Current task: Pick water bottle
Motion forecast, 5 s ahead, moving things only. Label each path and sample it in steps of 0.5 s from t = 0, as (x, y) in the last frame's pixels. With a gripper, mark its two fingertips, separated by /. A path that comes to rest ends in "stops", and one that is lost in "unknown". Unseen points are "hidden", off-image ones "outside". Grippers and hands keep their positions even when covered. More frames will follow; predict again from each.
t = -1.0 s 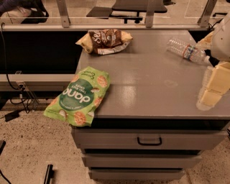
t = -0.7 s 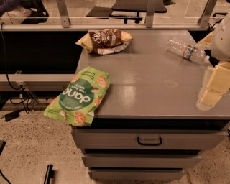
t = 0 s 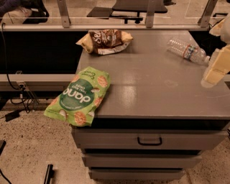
clear plastic water bottle: (188, 51) (188, 51) (188, 51) (188, 51) (188, 51) (188, 51) (188, 51) (188, 51) (188, 51) (186, 48) (184, 45)
robot gripper: (206, 85)/(210, 32) (208, 69)/(219, 22) (206, 61)/(221, 20) (200, 58)/(215, 23) (197, 57)/(212, 24) (194, 59)/(212, 28) (191, 61)/(209, 34) (189, 63)/(205, 41) (187, 66)/(201, 49) (188, 62)/(199, 47) (188, 58)/(197, 46)

